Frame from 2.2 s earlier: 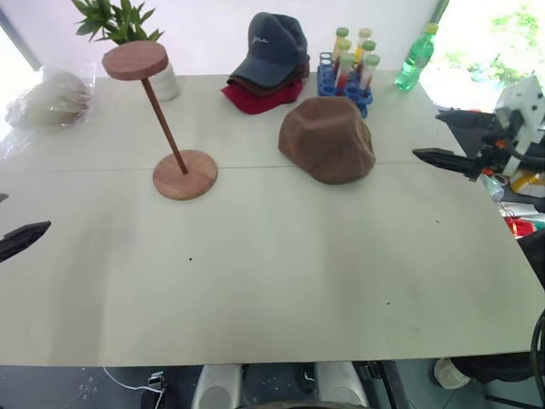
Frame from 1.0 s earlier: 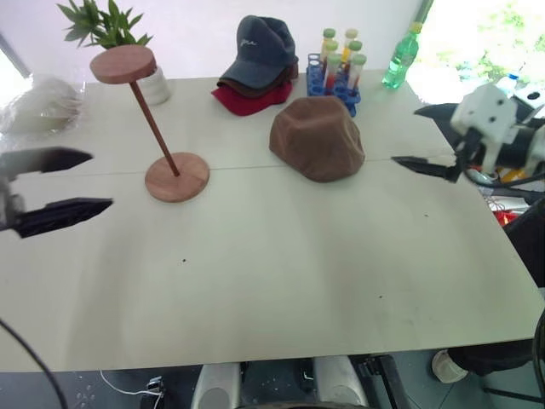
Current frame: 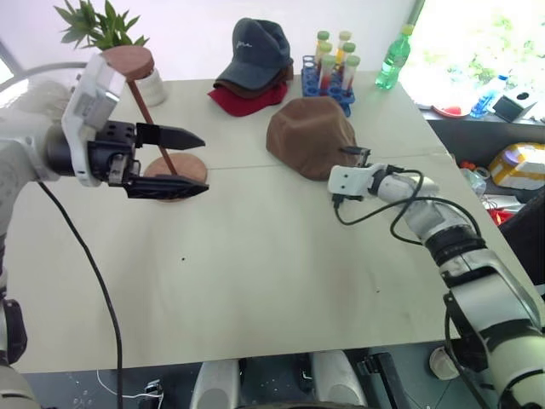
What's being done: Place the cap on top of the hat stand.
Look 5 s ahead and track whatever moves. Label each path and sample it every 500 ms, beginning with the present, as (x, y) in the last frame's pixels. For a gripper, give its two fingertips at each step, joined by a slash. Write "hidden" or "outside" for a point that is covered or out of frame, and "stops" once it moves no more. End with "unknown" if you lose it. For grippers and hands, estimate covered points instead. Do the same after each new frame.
brown flat cap: (312, 138) (312, 138) (305, 138) (303, 135) (232, 75) (161, 15) (67, 25) (82, 40) (111, 68) (119, 78) (121, 82)
wooden hat stand: (151, 124) (152, 124) (144, 126) stops
left gripper: (205, 143)/(209, 187) (203, 138)/(210, 181) (205, 132)/(212, 175) (208, 130)/(215, 174) outside outside outside outside outside outside outside
right gripper: (339, 149)/(330, 173) (341, 142)/(329, 170) (337, 143)/(326, 166) (328, 149)/(324, 156) (280, 82)/(278, 89) (233, 15)/(231, 22) (146, 23)/(145, 29) (153, 40)/(152, 47) (178, 68)/(176, 77) (204, 81)/(195, 110) (234, 93)/(222, 146)

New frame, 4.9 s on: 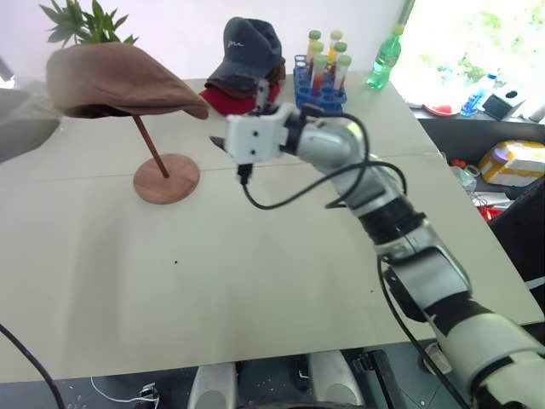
brown flat cap: (121, 82) (122, 81) (124, 80) (127, 79) (124, 80) (101, 82) (96, 71) (115, 55) (89, 56) (132, 89) (135, 95)
left gripper: outside outside (114, 64)/(140, 131) (161, 77)/(172, 139) (172, 78)/(170, 119) (143, 90)/(145, 96) (132, 65)/(133, 73) (135, 49)/(135, 58) (94, 61)/(96, 71) (138, 107)/(143, 126) (123, 105)/(149, 156)
right gripper: (225, 88)/(209, 137) (284, 82)/(279, 126) (335, 53)/(329, 70) (340, 55)/(328, 72) (339, 52)/(326, 69) (337, 54)/(324, 76) (334, 60)/(321, 83) (332, 62)/(319, 84) stops

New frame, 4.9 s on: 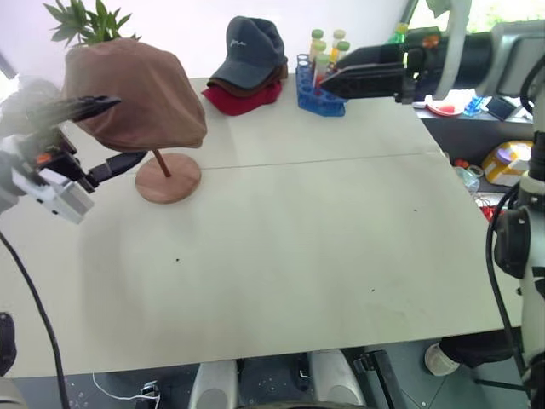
brown flat cap: (135, 95) (137, 95) (137, 95) (137, 94) (138, 92) (131, 72) (127, 65) (128, 87) (129, 100) stops
left gripper: (122, 100)/(148, 152) (128, 126)/(154, 175) (158, 119)/(170, 161) (183, 111)/(190, 143) (177, 115)/(178, 126) (145, 93)/(147, 105) (100, 81)/(102, 95) (97, 88)/(111, 128) (84, 114)/(115, 165) (57, 155)/(93, 207) outside
right gripper: (335, 65)/(319, 85) (324, 65)/(312, 83) (322, 66)/(316, 90) (326, 65)/(317, 88) (333, 60)/(321, 82) (327, 68)/(316, 91) (326, 70)/(316, 92) (327, 73)/(318, 96) (327, 69)/(318, 93) (325, 69)/(316, 92) (329, 65)/(321, 89)

